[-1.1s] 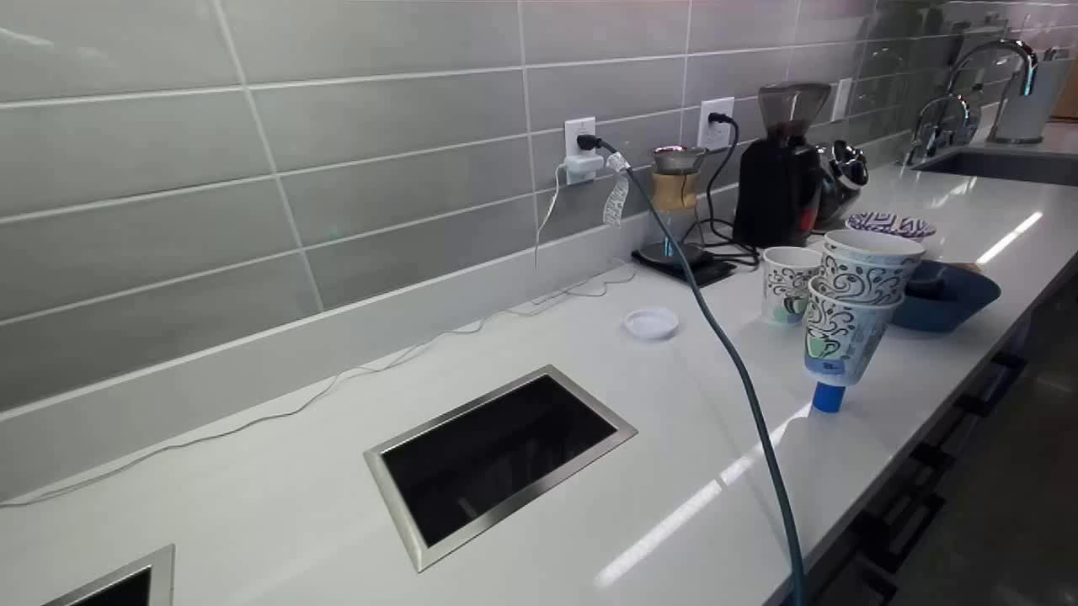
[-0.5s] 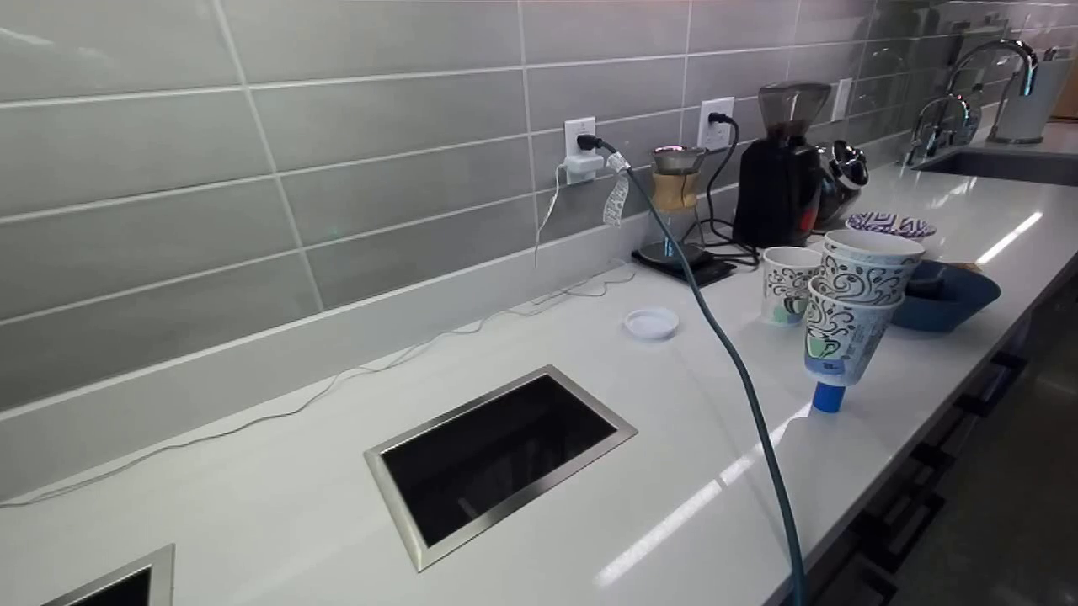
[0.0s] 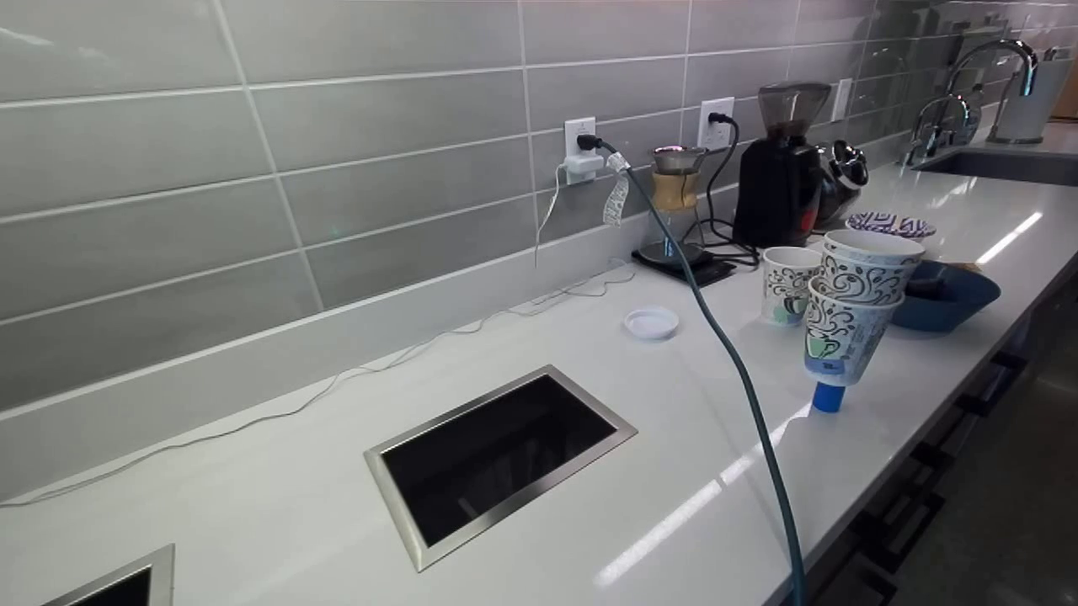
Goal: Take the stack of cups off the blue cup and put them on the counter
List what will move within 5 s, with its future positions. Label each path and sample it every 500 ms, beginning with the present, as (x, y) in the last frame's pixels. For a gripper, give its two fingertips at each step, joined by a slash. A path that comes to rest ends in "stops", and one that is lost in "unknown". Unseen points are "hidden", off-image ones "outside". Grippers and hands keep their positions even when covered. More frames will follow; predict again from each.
stack of patterned paper cups: (854, 306) (854, 306) (854, 306) (851, 306) (843, 303) (836, 299) (843, 261) (848, 209) (846, 185) (795, 209) (754, 231)
gripper: outside outside/(1009, 176) (997, 263)/(911, 233) (953, 295)/(873, 268) (903, 298)/(852, 281) (869, 299)/(860, 296) (884, 253)/(880, 251) (888, 180)/(884, 179) (886, 185)/(882, 183) (824, 215)/(821, 214) (772, 236)/(769, 235)

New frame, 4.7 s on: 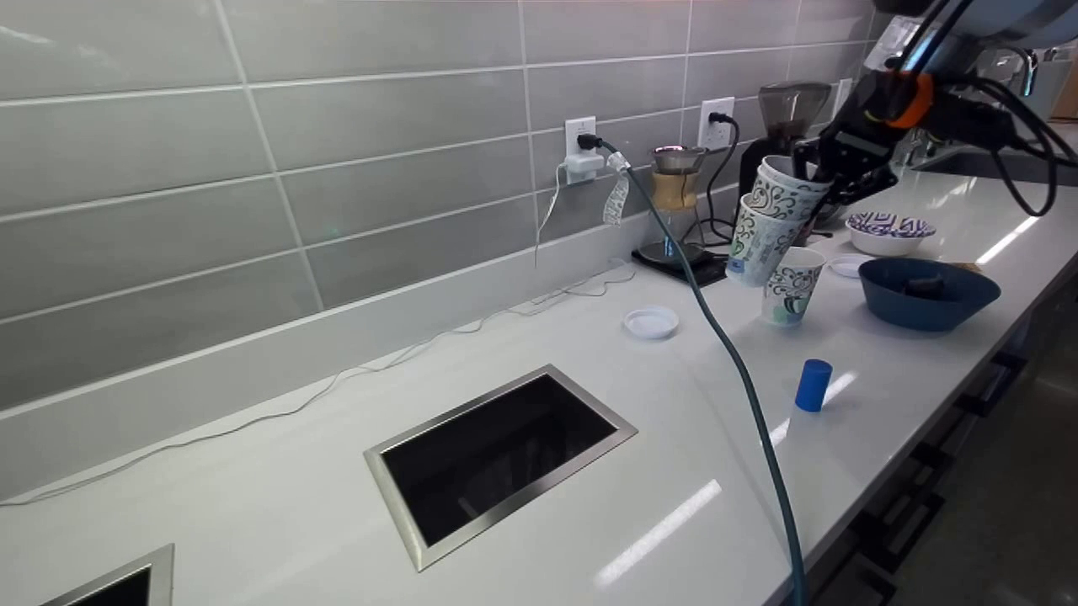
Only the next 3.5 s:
stack of patterned paper cups: (770, 219) (746, 237) (728, 255) (726, 268) stops
gripper: (801, 223)/(798, 222) (760, 239)/(757, 238) (751, 255)/(748, 254) (751, 263)/(748, 263) (761, 253)/(733, 248) (819, 200)/(765, 190) (944, 147)/(888, 144) (1042, 125)/(976, 122)

